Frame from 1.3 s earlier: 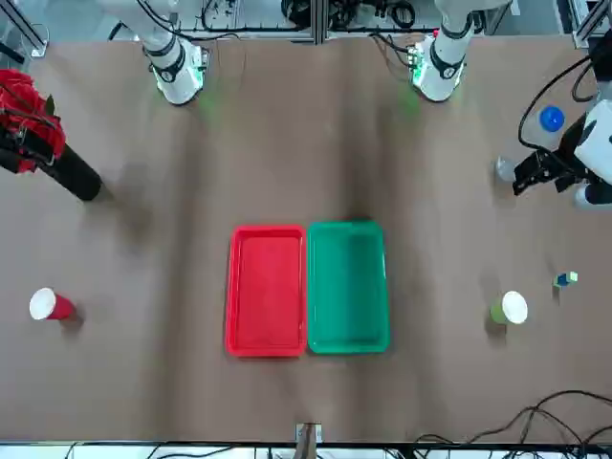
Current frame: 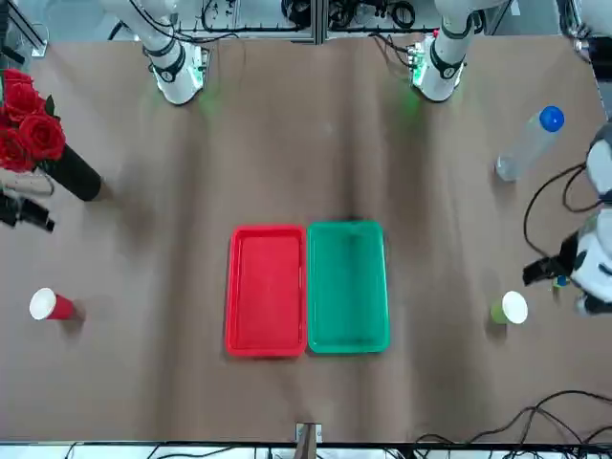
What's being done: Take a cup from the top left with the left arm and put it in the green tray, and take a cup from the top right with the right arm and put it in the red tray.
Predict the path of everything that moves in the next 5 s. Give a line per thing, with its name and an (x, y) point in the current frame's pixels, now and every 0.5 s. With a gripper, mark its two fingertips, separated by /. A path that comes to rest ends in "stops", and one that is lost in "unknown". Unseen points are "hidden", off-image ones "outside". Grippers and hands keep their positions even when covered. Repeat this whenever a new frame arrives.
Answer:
red paper cup: (52, 305) (52, 305) (52, 305) (52, 305) (52, 305) (52, 308) (63, 307) (96, 299) (166, 266) (225, 263) (249, 272)
green paper cup: (509, 309) (509, 309) (509, 309) (509, 309) (511, 309) (515, 301) (442, 279) (375, 268) hidden hidden (358, 274)
left gripper: (50, 230)/(53, 221) (52, 272)/(54, 262) (63, 299)/(64, 285) (68, 309)/(68, 293) (70, 312)/(70, 294) (59, 316)/(61, 295) (66, 316)/(68, 296) (99, 309)/(101, 289) (168, 278)/(171, 256) (229, 276)/(231, 254) (257, 285)/(252, 262)
right gripper: (526, 284)/(526, 270) (508, 314)/(507, 299) (501, 319)/(499, 304) (499, 317)/(497, 302) (504, 317)/(500, 301) (507, 309)/(503, 294) (436, 288)/(426, 272) (373, 278)/(361, 262) (361, 280)/(344, 269) (363, 283)/(342, 274) (377, 302)/(363, 292)

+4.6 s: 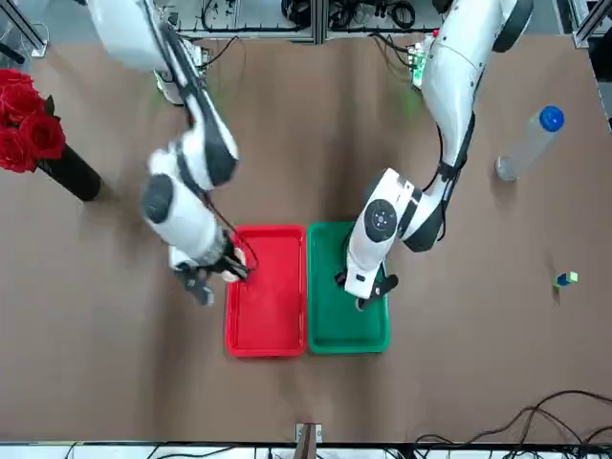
red paper cup: (235, 264) (249, 272) (249, 273) (249, 274) (252, 277) (255, 281) stops
left gripper: (240, 277)/(242, 255) (257, 285)/(252, 262) (258, 286)/(253, 263) (259, 287)/(253, 264) (260, 290)/(254, 266) (259, 294)/(248, 264) (177, 318)/(159, 276) (68, 313)/(44, 279) (20, 265)/(11, 249) (54, 222)/(50, 203) (51, 194)/(52, 174)
right gripper: (363, 284)/(341, 274) (398, 296)/(386, 285) (484, 268)/(480, 252) (500, 243)/(499, 225) (514, 221)/(514, 201) (519, 208)/(519, 188) (520, 202)/(520, 182) (519, 201)/(520, 181) (522, 201)/(522, 181) stops

